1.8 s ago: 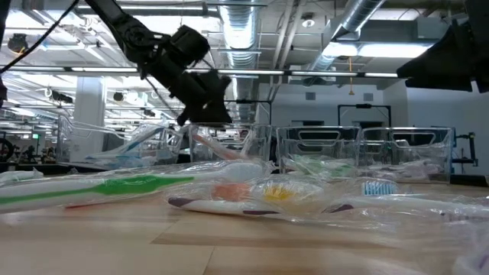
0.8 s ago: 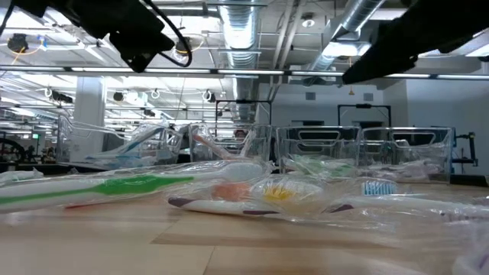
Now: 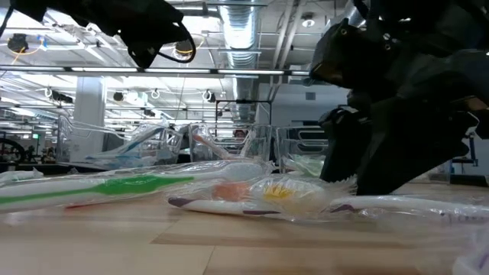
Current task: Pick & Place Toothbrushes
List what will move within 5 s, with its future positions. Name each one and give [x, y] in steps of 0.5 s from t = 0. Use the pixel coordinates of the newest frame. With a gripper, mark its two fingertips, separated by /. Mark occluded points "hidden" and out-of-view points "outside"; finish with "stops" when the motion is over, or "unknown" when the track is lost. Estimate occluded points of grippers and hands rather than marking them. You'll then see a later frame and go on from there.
wrapped blue toothbrush: [336, 189] [350, 189] [361, 106] hidden hidden [294, 2] [290, 2] [285, 2] [266, 5] [198, 16] [170, 40]
robot's left gripper: [186, 34]/[181, 20] [200, 57]/[196, 44] [200, 41]/[195, 26] outside outside outside outside outside outside outside [148, 21]/[149, 23]
robot's right gripper: [348, 204]/[322, 196] [345, 207]/[335, 203] [357, 152]/[357, 152] outside outside outside outside outside outside outside outside

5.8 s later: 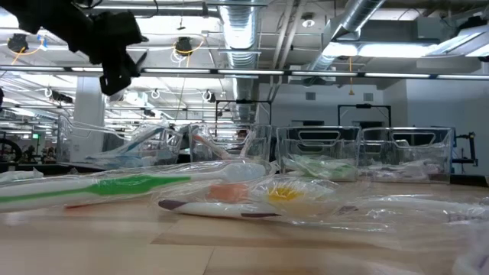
wrapped blue toothbrush: [126, 77] [122, 108] [120, 108] [117, 118] [114, 127] [114, 143] [116, 154] stops
robot's left gripper: [138, 70]/[139, 73] [132, 105]/[131, 108] [129, 102]/[128, 106] [121, 113]/[119, 118] [117, 106]/[115, 112] [120, 122]/[117, 128] [132, 103]/[131, 108] [157, 35]/[152, 30] [155, 15]/[147, 8] [159, 23]/[150, 16] [159, 21]/[151, 14]
robot's right gripper: outside outside outside outside outside outside [341, 1]/[343, 1] outside/[449, 26] outside outside outside

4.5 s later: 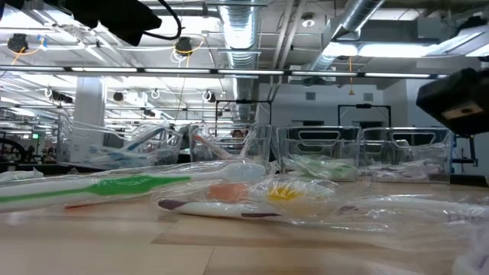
wrapped purple toothbrush: [478, 260] hidden hidden [455, 90] [415, 77] [397, 78] [397, 104] [392, 141] [396, 163] stops
wrapped toothbrush with purple bristles: [327, 209] [326, 209] [321, 208] [316, 207] stops
robot's left gripper: [159, 23]/[150, 16] [159, 21]/[151, 14] [159, 21]/[151, 14] [159, 21]/[151, 13] [161, 18]/[154, 9] [165, 20]/[159, 11] [176, 28]/[172, 20] [176, 28]/[172, 19] [174, 26]/[170, 17] outside outside
robot's right gripper: outside outside outside outside [415, 72]/[414, 72] [417, 82]/[417, 82] [396, 103]/[397, 103] [392, 139]/[396, 137] [383, 141]/[398, 136] [336, 72]/[346, 83] outside

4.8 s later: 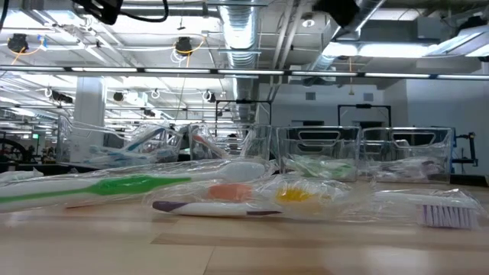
wrapped green toothbrush: [126, 186] [126, 186] [126, 186] [127, 186] [129, 187] [131, 187] [131, 188] [130, 188] [129, 190] [153, 158] [238, 98]
wrapped toothbrush with purple bristles: [316, 207] [316, 207] [316, 207] [317, 207] [319, 207] [322, 207] [324, 207] [325, 207] [331, 207] stops
robot's left gripper: outside [95, 15]/[76, 3] [93, 25]/[74, 12] [93, 25]/[74, 12] [93, 24]/[75, 11] [94, 20]/[75, 7] [95, 12]/outside outside outside outside outside
robot's right gripper: outside/[315, 14] outside/[231, 5] [212, 117]/[191, 123] [177, 129]/[158, 135] [176, 153]/[152, 159] [169, 137]/[149, 151] [162, 147]/[140, 165] [159, 168]/[140, 187] [162, 182]/[155, 189] [180, 159]/[179, 159] [281, 98]/[280, 97]

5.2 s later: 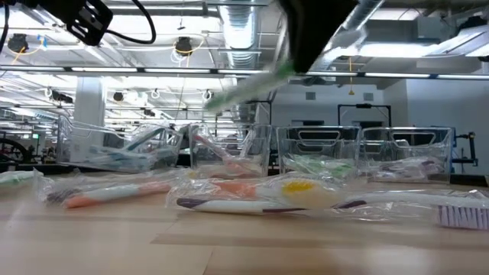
wrapped green toothbrush: [284, 73] [311, 76] [330, 86] [317, 125] [315, 159] stops
robot's left gripper: outside outside [123, 3]/outside [130, 8]/outside [130, 7]/outside [151, 14]/[144, 6] [176, 54]/[174, 50] [188, 95]/[185, 91] [179, 121]/[166, 112] [155, 131]/[145, 118] [137, 184]/[129, 178]
robot's right gripper: [297, 73]/[296, 73] [343, 32]/[343, 32] [327, 86]/[328, 86] [316, 124]/[318, 125] [305, 121]/[317, 124] [312, 45]/[317, 53] [362, 21]/[356, 33] outside/[378, 12] outside outside outside

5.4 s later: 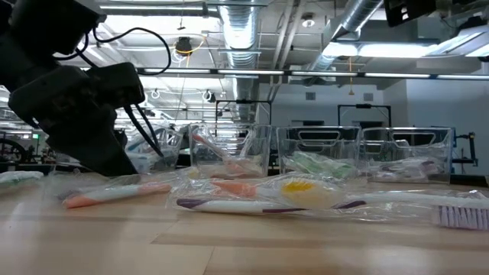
wrapped purple toothbrush: [115, 183] [129, 181] [148, 162] [186, 78] [198, 30] [208, 29] [234, 37] [260, 37] [264, 40] stops
wrapped toothbrush with purple bristles: [335, 206] [350, 218] [367, 235] stops
wrapped orange toothbrush: [264, 189] [303, 200] [351, 209] stops
wrapped orange toothbrush: [130, 191] [113, 190] stops
robot's left gripper: [138, 195]/[134, 192] [132, 199]/[132, 199] [153, 162]/[153, 161] [183, 74]/[183, 73] [197, 22]/[197, 21] [212, 35]/[212, 34] [234, 40]/[234, 39] [263, 35]/[263, 34] [269, 40]/[269, 39] stops
robot's right gripper: outside outside outside outside outside [306, 25]/[301, 34] [302, 2]/[296, 13] [294, 9]/[290, 18] [285, 8]/[283, 16] [283, 12]/[283, 12] [283, 13]/[283, 13]

